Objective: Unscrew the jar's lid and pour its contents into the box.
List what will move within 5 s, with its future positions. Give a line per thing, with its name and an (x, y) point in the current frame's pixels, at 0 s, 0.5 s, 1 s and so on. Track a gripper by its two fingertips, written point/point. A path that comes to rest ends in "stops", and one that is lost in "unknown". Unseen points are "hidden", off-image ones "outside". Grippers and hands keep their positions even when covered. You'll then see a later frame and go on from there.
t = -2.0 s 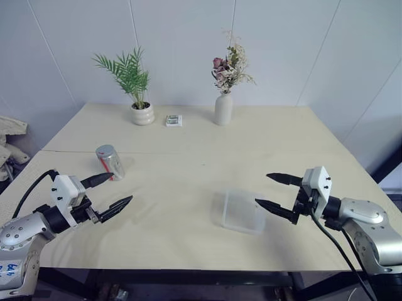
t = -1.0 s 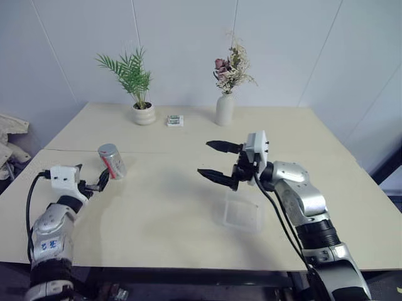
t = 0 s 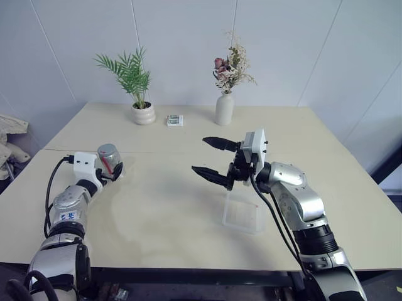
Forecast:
silver can-shaped jar: (111, 162) (112, 161) (162, 174) (187, 189) (188, 188) (189, 188) (191, 192) (194, 198) (196, 200) (195, 196) (195, 193)
round grey lid: (106, 150) (110, 148) (160, 162) (185, 175) (186, 175) (188, 174) (190, 178) (193, 183) (195, 185) (194, 181) (194, 177)
left gripper: (99, 157)/(122, 162) (102, 157)/(119, 160) (156, 168)/(166, 179) (180, 181)/(187, 194) (182, 180)/(189, 194) (183, 180)/(192, 193) (186, 183)/(193, 198) (189, 187)/(196, 203) (191, 189)/(197, 205) (189, 185)/(196, 201) (189, 183)/(197, 198)
right gripper: (202, 139)/(192, 167) (203, 141)/(192, 168) (195, 151)/(181, 177) (188, 159)/(173, 182) (188, 161)/(174, 180) (187, 163)/(175, 179) (185, 165)/(178, 185) (184, 166)/(182, 192) (183, 164)/(183, 194) (179, 164)/(173, 192) (181, 160)/(173, 186)

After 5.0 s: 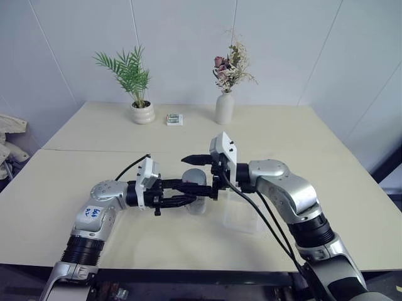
silver can-shaped jar: (195, 193) (192, 189) (194, 190) (196, 188) (197, 187) stops
round grey lid: (194, 177) (193, 174) (195, 175) (197, 173) (197, 172) (198, 171) (198, 170) (199, 169) (199, 169) (199, 167) (199, 163)
left gripper: (189, 183)/(197, 198) (187, 180)/(193, 194) (189, 181)/(195, 195) (190, 180)/(197, 194) (191, 179)/(198, 193) stops
right gripper: (181, 160)/(173, 186) (203, 160)/(195, 184) (214, 149)/(204, 171) (198, 149)/(188, 172) (190, 152)/(180, 176) (195, 155)/(185, 178) (199, 156)/(189, 179) (201, 157)/(193, 179) (198, 159)/(189, 181) (195, 159)/(186, 178) (196, 157)/(187, 170)

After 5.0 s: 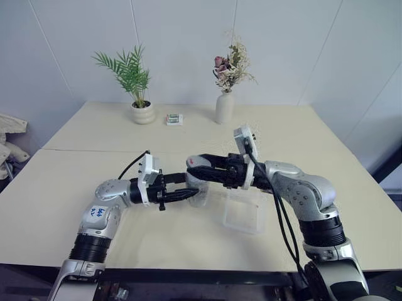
silver can-shaped jar: (197, 184) (194, 185) (193, 184) (193, 182) (198, 180) (208, 175) (218, 170) (232, 169) (248, 168) (252, 171) (245, 165)
round grey lid: (199, 163) (272, 164) (303, 177) (299, 195) (298, 202) stops
small brown pellet: hidden hidden hidden hidden hidden hidden hidden hidden hidden (239, 212) (243, 223)
left gripper: (192, 177)/(199, 191) (189, 177)/(196, 190) (189, 176)/(196, 188) (189, 175)/(196, 187) (193, 172)/(200, 184) (204, 167)/(210, 179) (214, 162)/(220, 174) (231, 163)/(236, 173) (249, 165)/(255, 171) (252, 170)/(258, 175) (245, 161)/(250, 168)
right gripper: (196, 157)/(187, 170) (270, 158)/(257, 167) (303, 170)/(288, 176) (302, 186)/(283, 192) (305, 186)/(286, 197) (310, 189)/(293, 208) (316, 193)/(301, 219) (310, 195)/(295, 219) (305, 197)/(290, 218) (299, 193)/(282, 213) (298, 192)/(282, 212)

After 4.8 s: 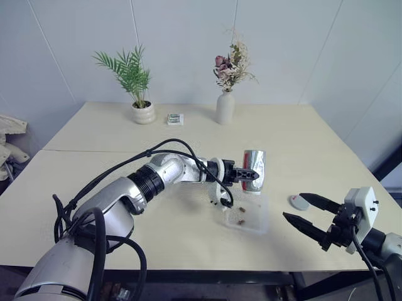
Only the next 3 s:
silver can-shaped jar: (253, 172) (233, 155) (172, 159) (111, 163) (111, 164) (110, 164) (107, 166)
left gripper: (254, 171)/(259, 176) (231, 146)/(235, 157) (167, 152)/(177, 158) (102, 157)/(118, 160) (104, 163)/(122, 171) (106, 171)/(128, 184) (126, 183)/(143, 207)
right gripper: (299, 194)/(283, 213) (296, 189)/(280, 209) (266, 181)/(254, 204) (236, 172)/(228, 198) (241, 174)/(233, 201) (248, 176)/(241, 204) (255, 179)/(251, 208)

